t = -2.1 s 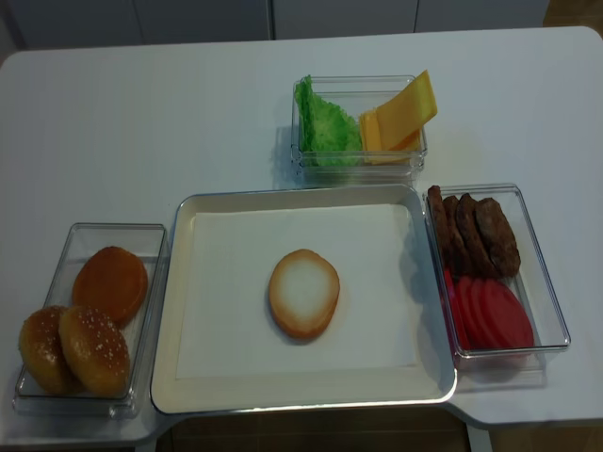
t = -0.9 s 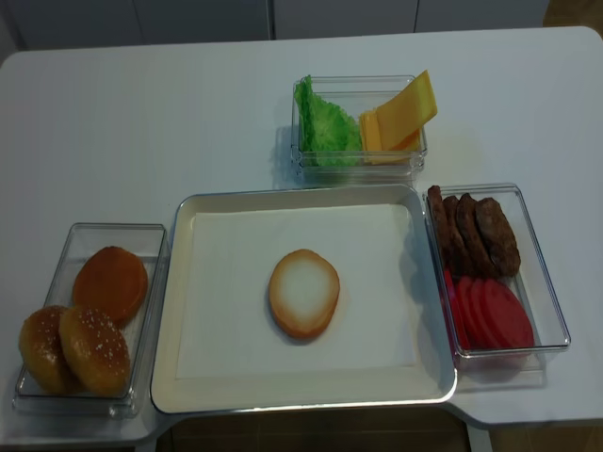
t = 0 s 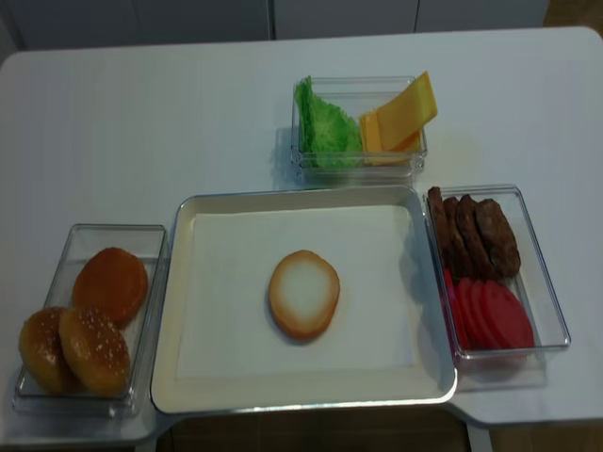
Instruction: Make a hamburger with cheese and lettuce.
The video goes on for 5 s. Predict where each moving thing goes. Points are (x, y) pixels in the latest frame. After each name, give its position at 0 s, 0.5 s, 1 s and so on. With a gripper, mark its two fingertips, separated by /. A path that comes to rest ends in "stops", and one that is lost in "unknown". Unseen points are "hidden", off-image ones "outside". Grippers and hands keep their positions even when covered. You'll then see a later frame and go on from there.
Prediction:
green lettuce leaf: (314, 119) (314, 119) (314, 119) (314, 119) (314, 119) (314, 119) (314, 119) (314, 119) (314, 119) (315, 107) (316, 93)
black robot gripper: outside outside outside (560, 182)/(563, 155) (437, 112)/(450, 66) (343, 87)/(356, 44) (309, 89)/(324, 51) (307, 97)/(319, 61) (312, 103)/(318, 69) (312, 90)/(318, 55) (312, 76)/(318, 40)

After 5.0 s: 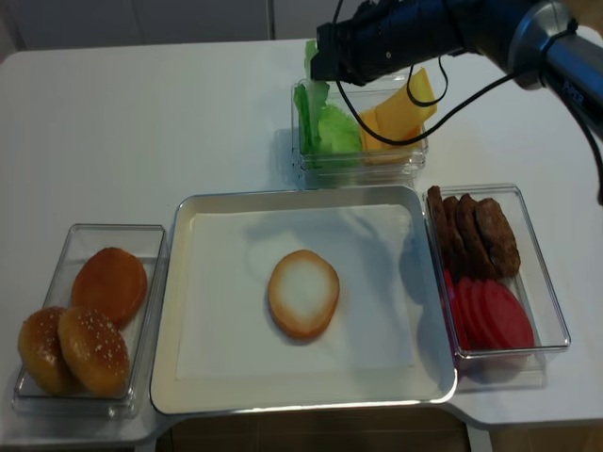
green lettuce leaf: (317, 92) (337, 51) (379, 115) (386, 197) (354, 240) (358, 239) (342, 249) (336, 259) (324, 278) (317, 287) (311, 284)
bottom bun with pale cut face: (303, 294) (303, 294) (303, 294) (303, 294) (303, 294) (303, 294) (303, 294) (303, 294) (296, 296) (290, 297) (285, 298)
black robot gripper: (312, 74)/(318, 39) (334, 32)/(339, 1) (374, 90)/(387, 38) (383, 170)/(392, 128) (349, 213)/(336, 188) (342, 218)/(330, 203) (332, 228)/(321, 211) (324, 233)/(310, 207) (304, 252)/(292, 217) (293, 261)/(286, 226) (292, 255)/(285, 220)

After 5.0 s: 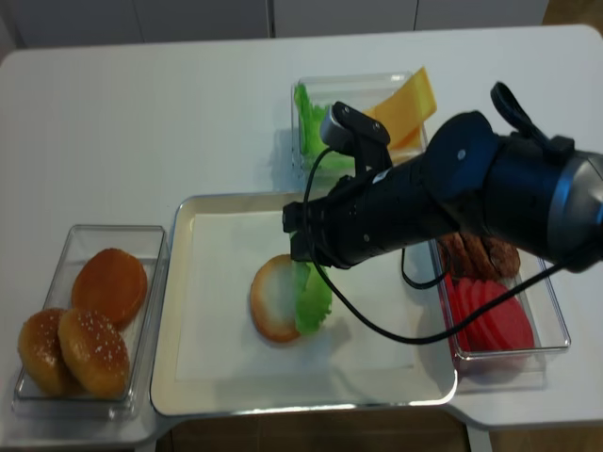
green lettuce leaf: (311, 284) (309, 280) (306, 282) (285, 296) (279, 299) stops
black robot gripper: (292, 255)/(285, 220) (294, 250)/(287, 216) (291, 254)/(284, 219) (289, 256)/(284, 221) (288, 261)/(288, 225) (382, 251)/(383, 213) (495, 238)/(496, 197) outside outside outside outside

